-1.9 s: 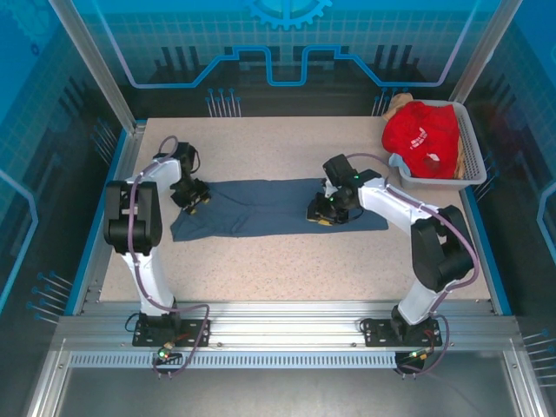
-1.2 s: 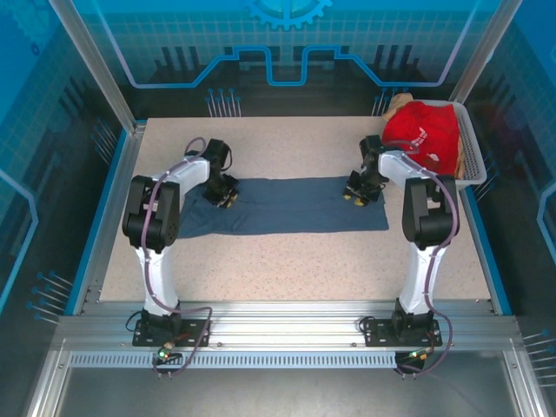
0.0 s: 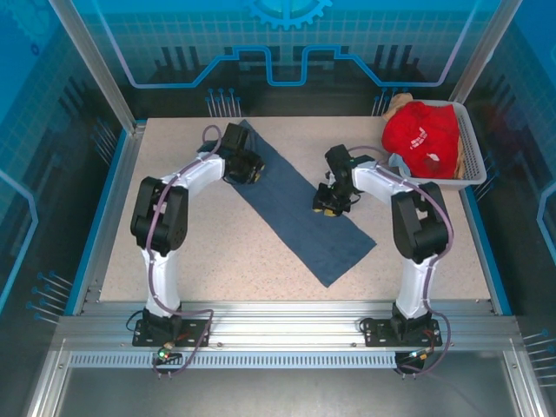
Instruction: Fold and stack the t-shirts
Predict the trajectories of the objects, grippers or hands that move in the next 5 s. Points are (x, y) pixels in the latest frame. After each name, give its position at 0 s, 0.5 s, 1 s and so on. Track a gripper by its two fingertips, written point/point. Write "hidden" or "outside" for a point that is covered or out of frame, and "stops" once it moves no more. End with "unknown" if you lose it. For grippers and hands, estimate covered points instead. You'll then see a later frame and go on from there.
dark blue t-shirt: (288, 203) (294, 205) (297, 206) (293, 205) (293, 205) (293, 205) (292, 205) (292, 207) (293, 205) (292, 190) (292, 177)
robot's left gripper: (257, 175)/(261, 169) (267, 173)/(270, 168) (285, 167)/(288, 162) (265, 175)/(274, 166) (245, 297)/(258, 290) (258, 288)/(268, 282) (263, 286)/(264, 286) (266, 285)/(266, 285) (267, 275)/(268, 275) (267, 218)/(268, 217) (267, 181)/(273, 174)
robot's right gripper: (316, 210)/(325, 213) (322, 222)/(329, 225) (307, 234)/(314, 239) (312, 221)/(324, 228) (329, 276)/(343, 283) (323, 281)/(337, 287) (324, 283)/(330, 285) (325, 283)/(326, 283) (326, 280)/(327, 280) (320, 220)/(320, 220) (314, 175)/(324, 181)

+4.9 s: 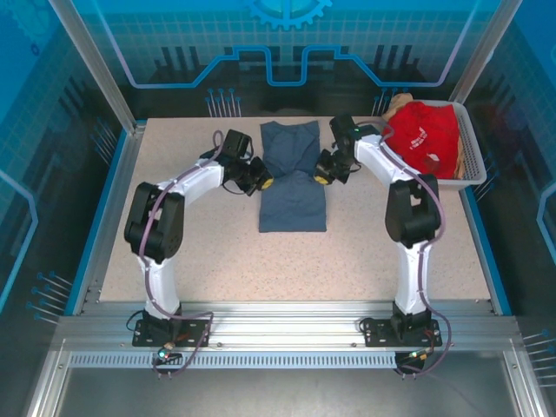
dark blue t-shirt: (292, 177) (292, 177) (292, 177) (293, 174) (291, 196) (288, 220) (287, 223) stops
robot's left gripper: (270, 182)/(270, 182) (253, 211)/(263, 200) (262, 230)/(267, 222) (268, 221)/(268, 221) (266, 224)/(267, 224) (260, 258)/(260, 258) (257, 238)/(257, 237) (252, 194)/(257, 183) (270, 222)/(276, 214) (307, 229)/(309, 226) (314, 247)/(316, 246)
robot's right gripper: (318, 180)/(318, 181) (323, 190)/(340, 201) (316, 221)/(329, 230) (319, 225)/(322, 227) (321, 233)/(321, 233) (331, 263)/(331, 263) (320, 228)/(320, 229) (302, 180)/(315, 190) (317, 206)/(326, 211) (316, 227)/(318, 228) (319, 226)/(322, 228)

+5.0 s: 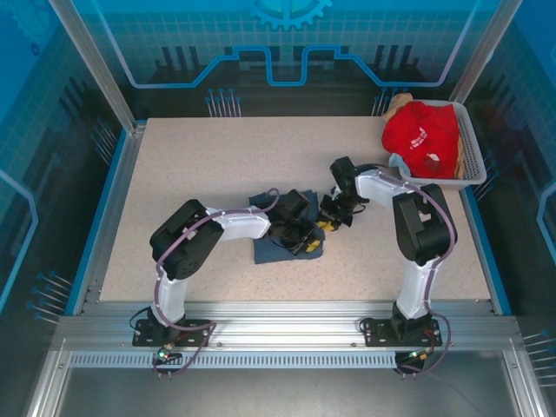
dark blue t-shirt: (286, 226) (285, 226) (277, 221) (235, 195) (194, 170) (177, 156) (176, 150) stops
robot's left gripper: (314, 247)/(316, 246) (305, 254)/(313, 240) (304, 259)/(310, 246) (281, 234)/(282, 232) (209, 198)/(209, 197) (190, 170)/(190, 169) (181, 178)/(190, 162) (175, 203)/(193, 178) (143, 232)/(174, 217) (161, 222)/(190, 213) (169, 206)/(197, 200)
robot's right gripper: (319, 226)/(322, 228) (333, 211)/(340, 215) (339, 219)/(346, 223) (345, 220)/(352, 224) (343, 211)/(350, 217) (335, 189)/(341, 195) (334, 177)/(343, 185) (341, 175)/(365, 189) (371, 205)/(403, 213) (371, 209)/(402, 210) (366, 197)/(396, 197)

